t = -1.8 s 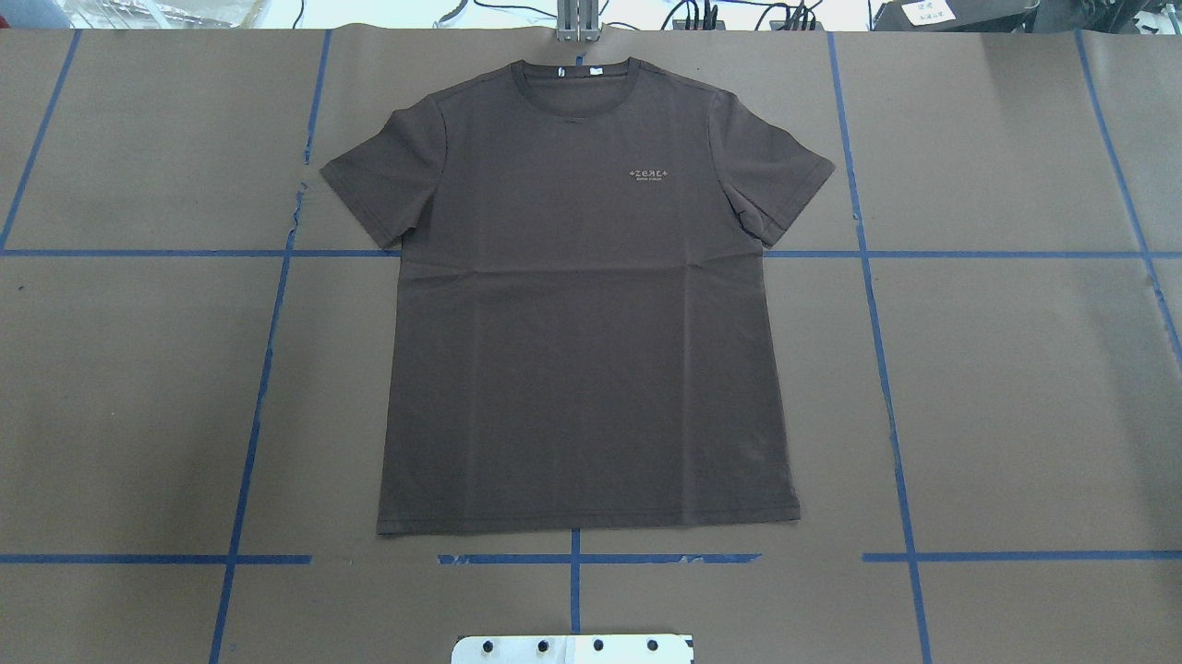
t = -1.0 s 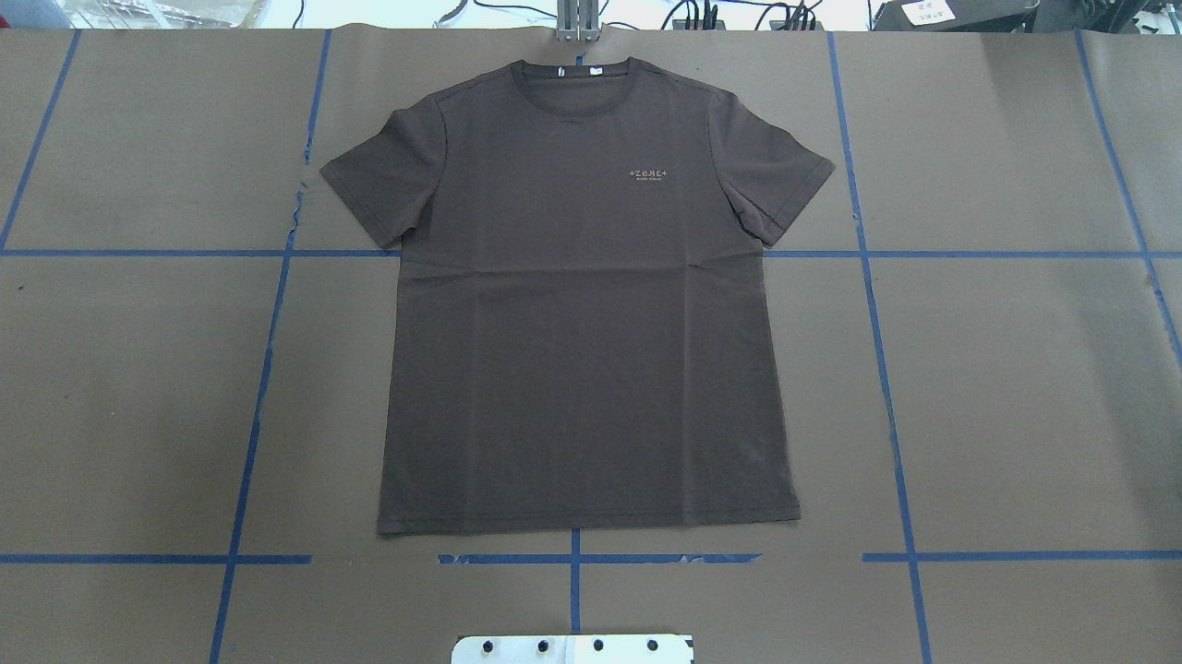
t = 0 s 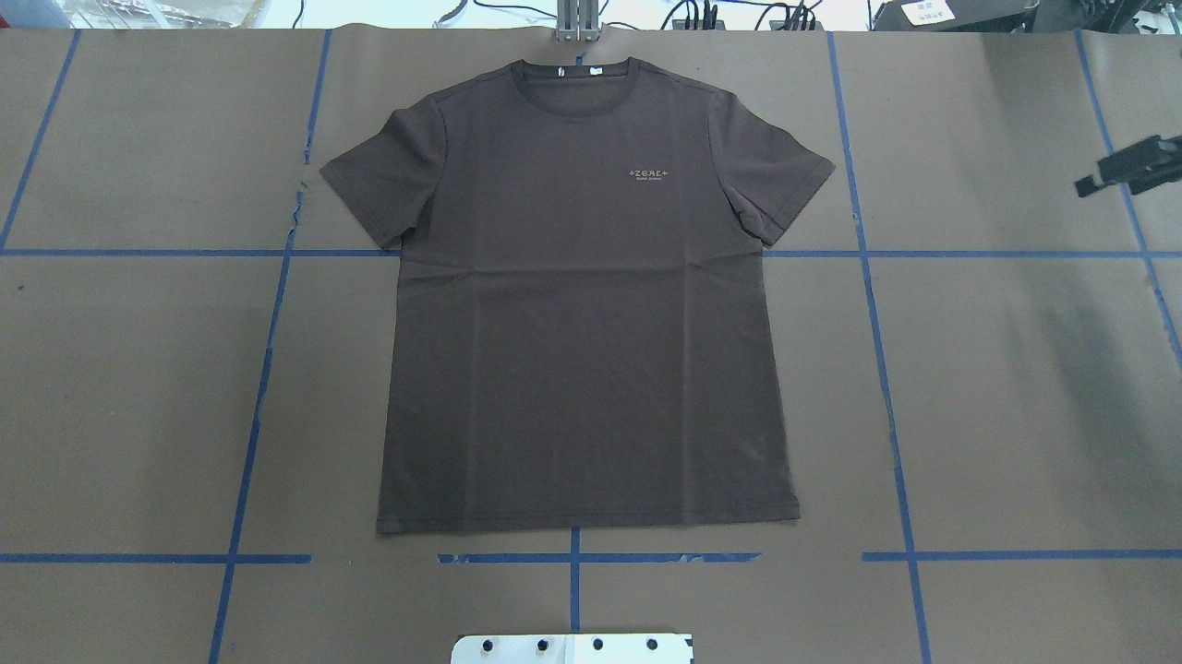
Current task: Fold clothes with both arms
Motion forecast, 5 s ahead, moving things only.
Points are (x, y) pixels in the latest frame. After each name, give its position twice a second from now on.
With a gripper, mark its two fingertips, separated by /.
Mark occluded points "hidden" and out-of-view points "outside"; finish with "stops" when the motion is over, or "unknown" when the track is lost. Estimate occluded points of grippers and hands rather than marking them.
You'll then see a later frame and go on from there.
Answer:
robot's left gripper: outside outside/(47, 102) outside/(60, 103) outside/(59, 104) outside/(59, 103) outside/(60, 101) outside/(65, 95) outside/(64, 92) outside/(63, 90) (4, 59)/(75, 81) (156, 92)/(220, 93)
robot's right gripper: (985, 161)/(1039, 165) (823, 135)/(882, 147) (798, 144)/(855, 152) (801, 157)/(854, 159) (803, 166)/(841, 166) (809, 167)/(834, 167) (808, 156)/(808, 156) (722, 112)/(723, 112) (646, 141)/(647, 141) (628, 146)/(657, 142) (670, 139)/(736, 140)

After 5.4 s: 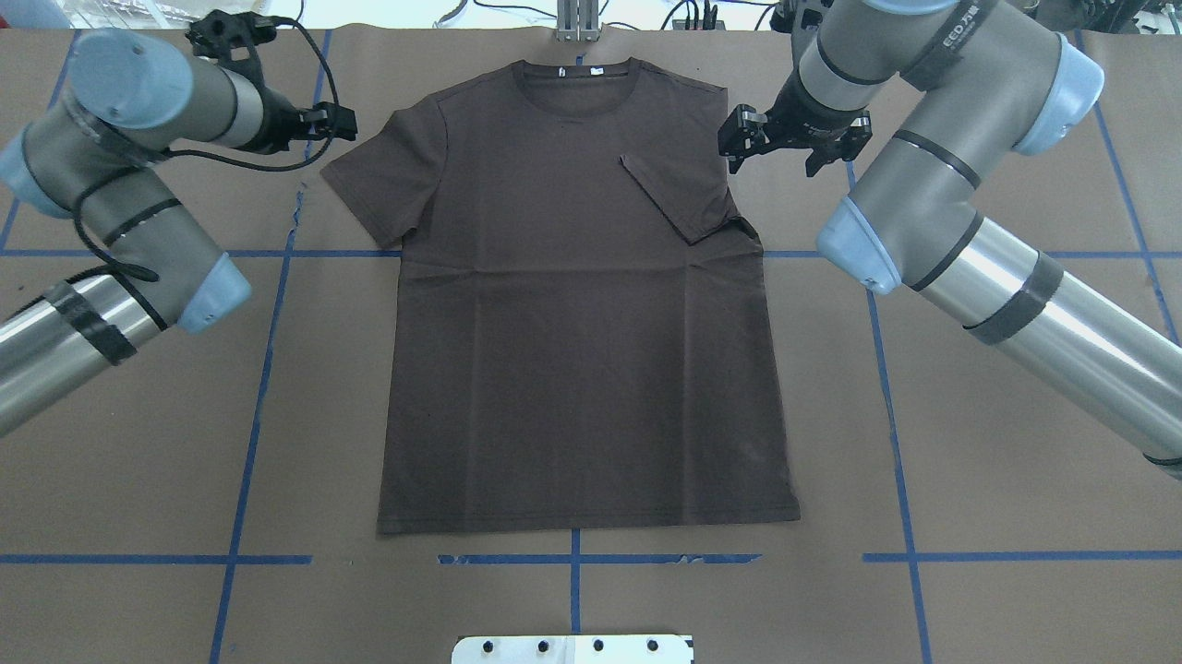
robot's left gripper: (286, 140)/(348, 132) (309, 153)/(368, 145) (299, 151)/(356, 143) (301, 155)/(358, 149) (308, 163)/(363, 157) (320, 165)/(356, 161) (344, 157)/(345, 157) (409, 121)/(411, 121) (503, 122)/(505, 121) (500, 142)/(546, 127) (434, 195)/(501, 186)
robot's right gripper: (733, 167)/(804, 170) (750, 185)/(820, 188) (754, 199)/(815, 200) (759, 199)/(818, 201) (767, 190)/(835, 192) (767, 188)/(835, 191) (767, 187)/(835, 190) (767, 185)/(836, 188) (768, 184)/(837, 187) (771, 184)/(840, 188) (787, 256)/(856, 266)

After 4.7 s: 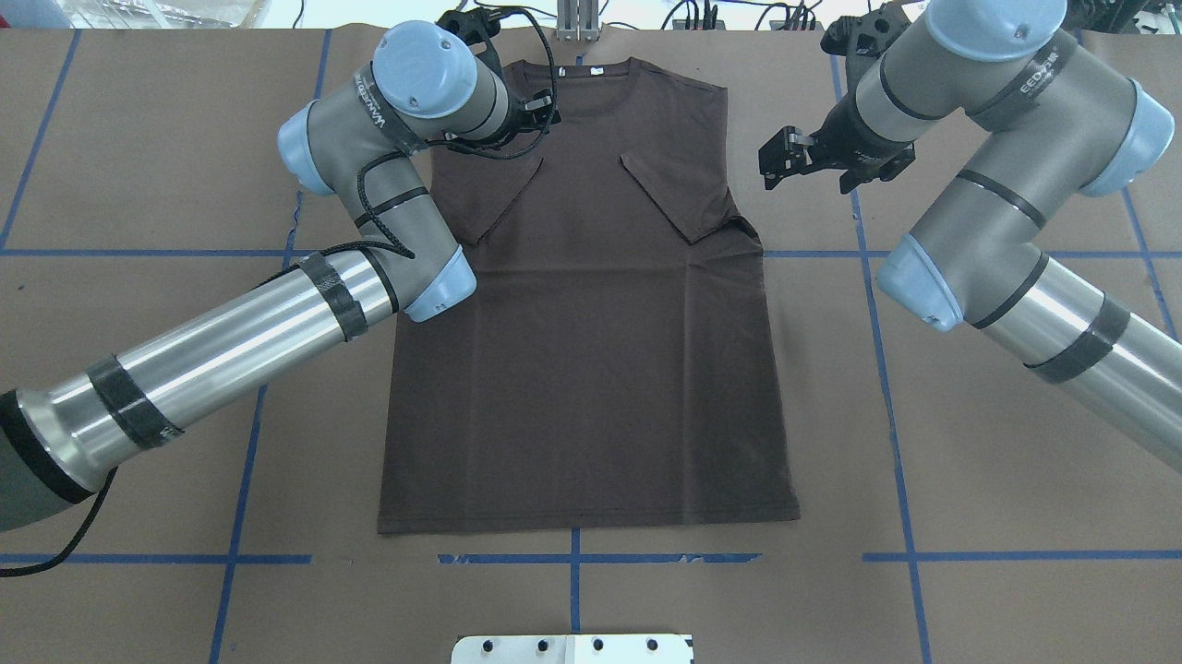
robot's left gripper: (486, 155)/(548, 138) (404, 210)/(473, 204) (377, 223)/(449, 219) (377, 222)/(448, 219) (374, 224)/(445, 220) (372, 225)/(443, 221) (370, 225)/(442, 222) (369, 226)/(441, 223) (370, 250)/(440, 242) (416, 435)/(483, 408) (359, 508)/(429, 477)
robot's right gripper: (777, 190)/(845, 195) (787, 315)/(858, 327) (768, 470)/(841, 480) (759, 514)/(831, 520) (760, 517)/(830, 523) (765, 513)/(833, 518) (775, 515)/(818, 518) (789, 510)/(791, 510) (781, 499)/(782, 499) (770, 480)/(771, 480) (757, 472)/(758, 472)

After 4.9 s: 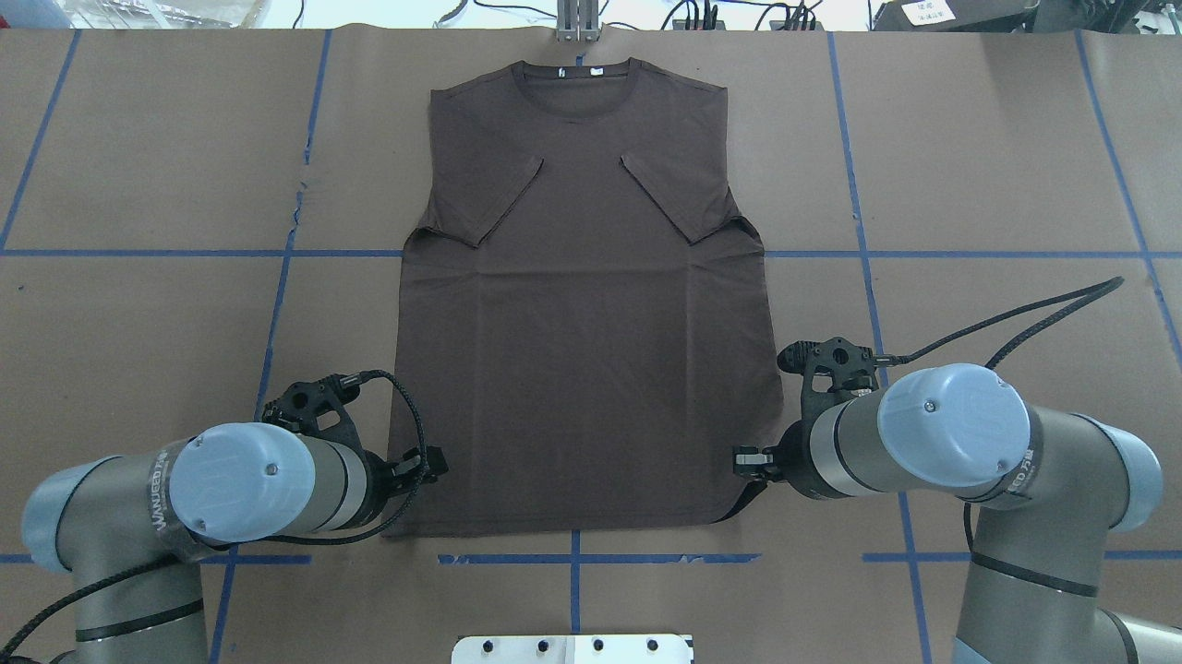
dark brown T-shirt: (582, 308) (582, 308) (582, 308) (582, 308) (579, 308) (563, 339) (550, 352) (550, 325) (550, 281) (549, 257) (547, 250)
robot's left gripper: (363, 503)/(432, 472) (351, 540)/(420, 508) (357, 542)/(418, 513) (389, 529)/(397, 525) (394, 524)/(396, 523) (350, 557)/(352, 557) (338, 608)/(340, 607) (367, 457)/(369, 456) (368, 270)/(370, 269) (345, 233)/(347, 233) (349, 195)/(351, 194)
robot's right gripper: (759, 472)/(759, 472) (753, 468)/(754, 469) (752, 467)/(753, 467) (753, 465)/(753, 465) (753, 464)/(754, 464) (764, 500)/(765, 500) (766, 537)/(767, 537) (751, 412)/(751, 412) (741, 244)/(742, 244) (733, 166)/(734, 166) (734, 143)/(735, 143)

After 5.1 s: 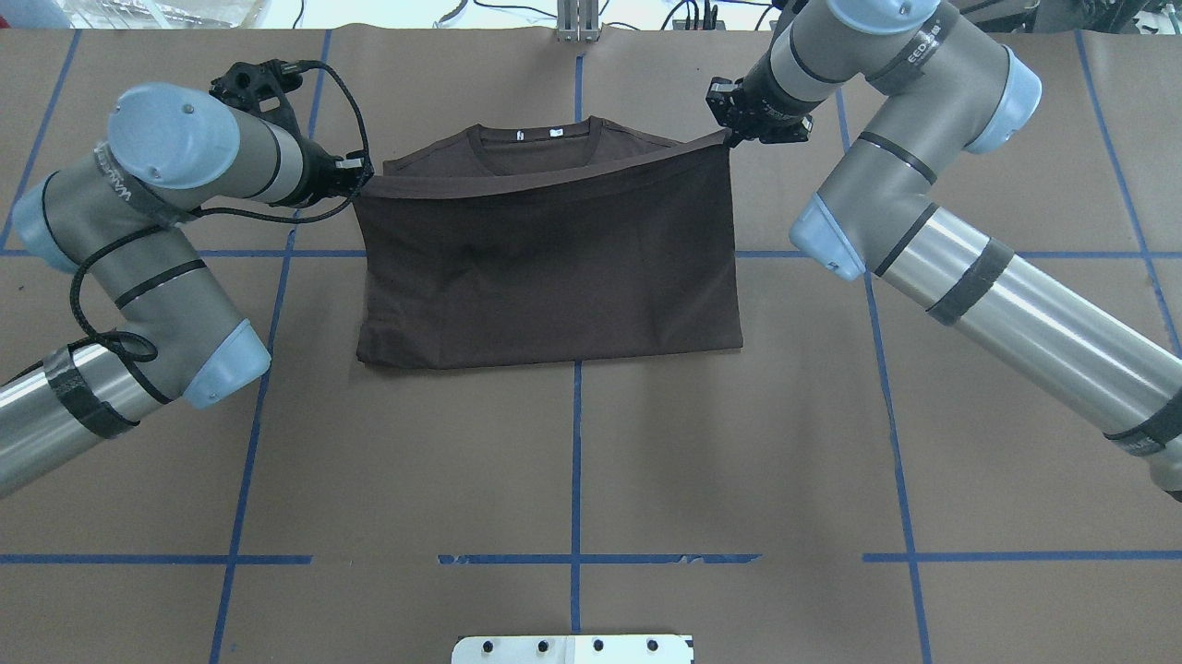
dark brown T-shirt: (547, 249) (544, 240) (543, 234) (543, 234) (543, 236) (543, 240) (543, 240) (544, 240) (550, 246) (571, 271) (657, 371)
robot's left gripper: (351, 187)/(353, 186) (350, 141)/(351, 140) (349, 135)/(351, 135) (355, 133)/(357, 132) (360, 132)/(364, 131) (330, 139)/(384, 120) (325, 135)/(388, 113) stops
robot's right gripper: (730, 139)/(730, 139) (713, 121)/(713, 122) (716, 107)/(716, 108) (710, 108)/(710, 108) (703, 114)/(705, 115) (681, 110)/(733, 131) (691, 230)/(751, 250) (693, 293)/(749, 308) (710, 310)/(728, 315) (746, 362)/(747, 362) (841, 557)/(843, 557)

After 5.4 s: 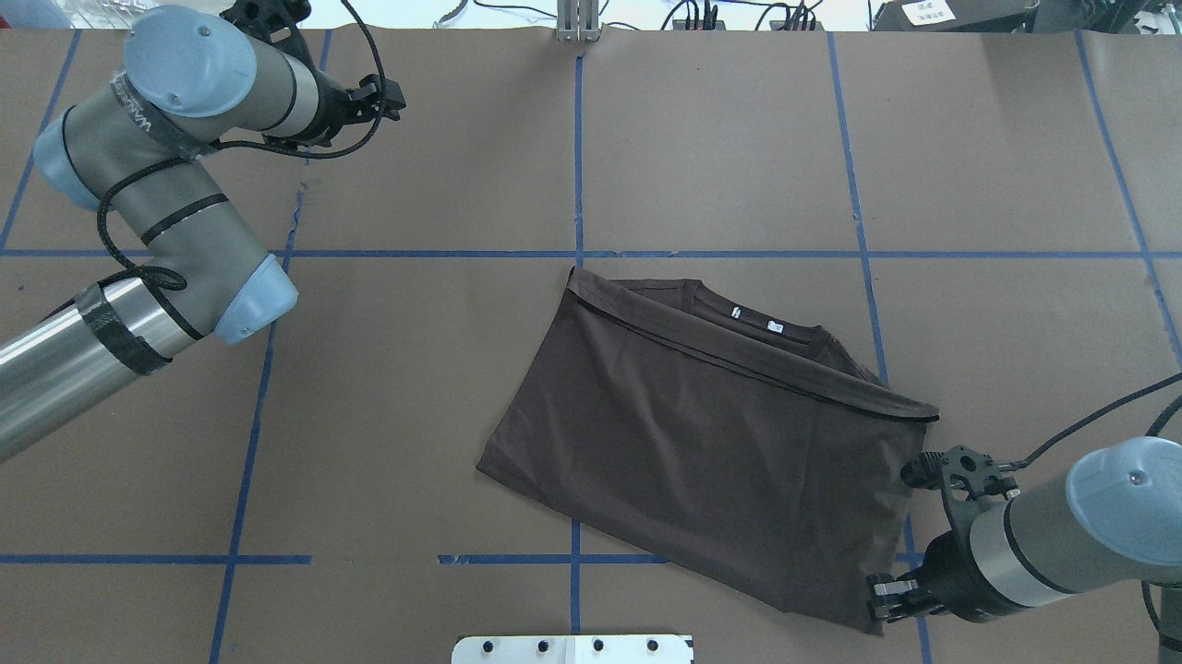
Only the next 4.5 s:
dark brown T-shirt: (718, 443) (718, 444) (718, 444) (718, 444) (718, 444) (715, 443) (674, 420) (612, 373) (576, 332) (571, 321)
robot's left gripper: (339, 146)/(403, 123) (409, 319)/(465, 285) (462, 479)/(517, 437) (470, 493)/(520, 454) (480, 483)/(511, 459) (494, 466)/(494, 466) (462, 395)/(463, 395) (432, 233)/(432, 233) (469, 153)/(470, 153) (444, 130)/(480, 120)
robot's right gripper: (870, 607)/(888, 606) (847, 483)/(916, 493) (839, 430)/(908, 444) (841, 422)/(910, 437) (842, 421)/(911, 436) (844, 419)/(913, 434) (845, 418)/(914, 434) (844, 414)/(913, 430) (837, 410)/(905, 426) (836, 399)/(904, 416)

